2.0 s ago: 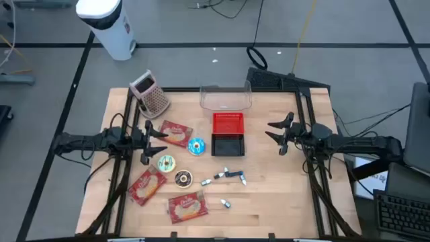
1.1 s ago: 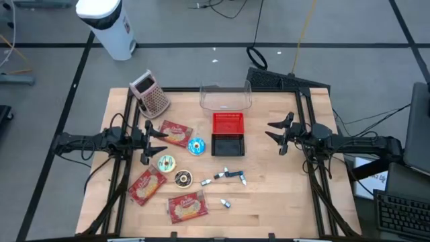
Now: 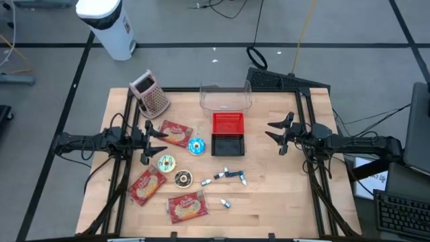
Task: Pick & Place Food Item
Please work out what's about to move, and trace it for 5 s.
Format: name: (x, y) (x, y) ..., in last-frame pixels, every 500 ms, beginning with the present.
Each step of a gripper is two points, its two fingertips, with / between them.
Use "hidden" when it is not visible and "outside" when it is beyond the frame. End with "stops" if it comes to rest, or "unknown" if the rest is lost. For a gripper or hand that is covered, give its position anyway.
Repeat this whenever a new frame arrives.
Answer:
red snack packet: (175, 133) (175, 133) (175, 133) (175, 133) (175, 133) (175, 133) (175, 133) (176, 133) (178, 131) (181, 122) (190, 115)
robot's left gripper: (168, 136)/(167, 147) (168, 136)/(167, 147) (168, 133)/(167, 145) (165, 128)/(165, 139) (164, 123)/(167, 130) (159, 129)/(166, 133) (157, 134)/(166, 136) (159, 136)/(167, 139) (165, 136)/(165, 136) (173, 116)/(173, 116) (186, 107)/(186, 107)

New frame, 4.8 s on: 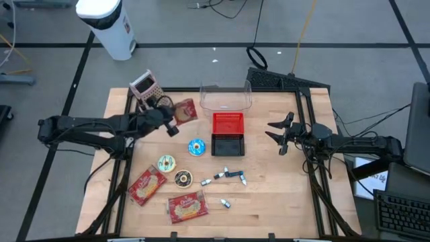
red snack packet: (183, 112) (201, 118) (209, 121) (210, 121) (213, 111) (218, 113) (224, 115) (226, 117) (224, 117) (225, 103) (227, 90)
robot's left gripper: (178, 107)/(178, 107) (197, 112)/(197, 112) (202, 113)/(202, 113) (202, 111)/(202, 111) (199, 98)/(199, 98) (202, 100)/(202, 100) (215, 105)/(215, 105) (218, 107)/(218, 107) (218, 107)/(218, 107) (208, 94)/(209, 95) (205, 101)/(205, 102)
robot's right gripper: (265, 133)/(267, 126) (266, 131)/(268, 124) (266, 131)/(268, 124) (273, 135)/(274, 127) (279, 132)/(278, 124) (264, 120)/(265, 113) (245, 108)/(247, 102) (229, 110)/(232, 102) (230, 109)/(230, 108) (229, 97)/(229, 97) (231, 90)/(231, 90)

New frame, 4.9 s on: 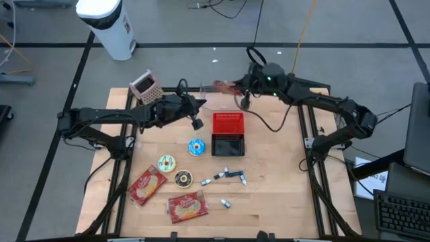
red snack packet: (227, 87) (226, 98) (224, 102) (221, 100) stops
red snack packet: (146, 186) (146, 186) (146, 186) (146, 186) (146, 186) (146, 186) (147, 185) (147, 185) (147, 184) (155, 180) (166, 175)
robot's left gripper: (206, 101)/(206, 101) (205, 101)/(206, 102) (205, 101)/(206, 102) (205, 101)/(206, 102) (198, 112)/(198, 113) (178, 159)/(180, 166) (150, 180)/(157, 188) (141, 194)/(149, 201) (141, 196)/(149, 204) (138, 208)/(138, 209) (150, 202)/(150, 202)
robot's right gripper: (230, 85)/(230, 84) (227, 100)/(227, 100) (224, 104)/(223, 99) (224, 90)/(225, 83) (230, 102)/(232, 94) (247, 116)/(249, 107) (251, 134)/(252, 125) stops

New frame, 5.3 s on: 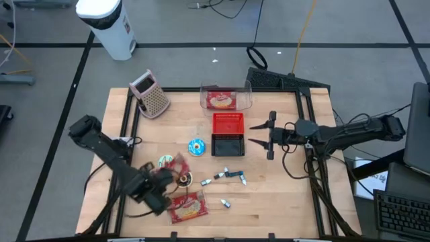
red snack packet: (173, 171) (187, 152) (201, 133) (208, 125) (209, 125) (210, 124) (212, 117) (217, 102) (221, 87) (223, 92) (221, 89)
robot's left gripper: (164, 181)/(164, 181) (180, 141)/(180, 141) (193, 130)/(193, 130) (194, 127)/(194, 128) (197, 128)/(197, 128) (202, 128)/(205, 136) (198, 132)/(204, 148) (188, 127)/(193, 142) (187, 121)/(189, 136) (172, 117)/(174, 132) (171, 122)/(171, 137)
robot's right gripper: (249, 138)/(250, 128) (240, 129)/(242, 122) (228, 126)/(229, 121) (223, 133)/(223, 125) (220, 127)/(220, 123) (220, 126)/(220, 126) (222, 120)/(222, 120) (228, 95)/(228, 95) (231, 85)/(231, 85) (232, 91)/(232, 91) (229, 89)/(229, 89)

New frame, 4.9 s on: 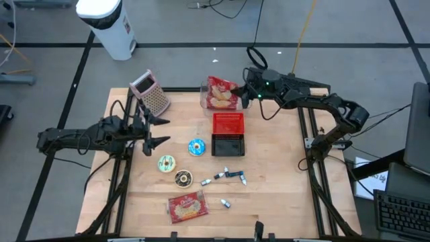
red snack packet: (222, 92) (213, 75) (216, 87) (220, 96) (221, 98) stops
robot's right gripper: (231, 90)/(231, 90) (223, 76)/(223, 76) (223, 88)/(223, 88) (226, 96)/(227, 96) (228, 97)/(229, 96) (226, 98)/(229, 95) (231, 87)/(236, 80) (251, 107)/(254, 100) (265, 164)/(260, 157) (250, 174)/(249, 165) (244, 185)/(244, 174)

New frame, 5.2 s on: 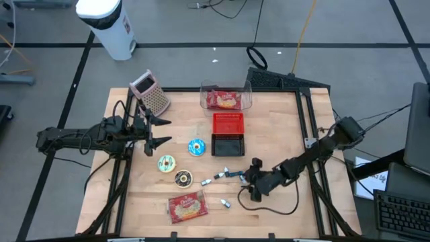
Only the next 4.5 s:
small white-capped bottle: (243, 179) (243, 181) (245, 183) (241, 173) (238, 164) (233, 143) (229, 131) (228, 127) (228, 126) (224, 128)
robot's right gripper: (241, 186)/(242, 176) (242, 187)/(243, 179) (243, 186)/(243, 182) (241, 187)/(240, 183) (237, 168)/(236, 165) (229, 141)/(229, 138) (225, 122)/(226, 119) stops

